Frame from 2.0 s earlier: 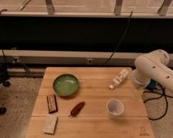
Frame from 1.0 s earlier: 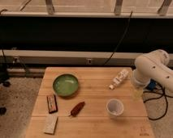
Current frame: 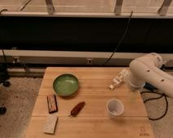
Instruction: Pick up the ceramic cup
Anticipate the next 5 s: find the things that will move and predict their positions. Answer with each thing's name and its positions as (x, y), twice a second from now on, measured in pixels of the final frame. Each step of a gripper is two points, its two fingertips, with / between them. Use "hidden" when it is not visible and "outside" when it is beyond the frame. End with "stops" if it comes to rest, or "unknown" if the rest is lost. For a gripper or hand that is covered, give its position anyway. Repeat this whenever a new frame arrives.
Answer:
robot's right gripper: (130, 102)/(124, 83) (128, 104)/(121, 84) (125, 105)/(117, 86) (123, 107)/(115, 87) (121, 108)/(112, 88) (120, 108)/(111, 89) (119, 109)/(109, 90) (117, 110)/(107, 91) (117, 111)/(106, 93) (116, 112)/(105, 94) (115, 112)/(105, 94)

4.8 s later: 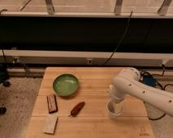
robot's right gripper: (116, 112)/(105, 94) (115, 112)/(104, 94) (115, 113)/(104, 95) (115, 112)/(104, 95) (114, 112)/(104, 95) (114, 111)/(104, 95) (112, 107)/(106, 98) (110, 103)/(109, 101) (110, 102)/(108, 100) stops

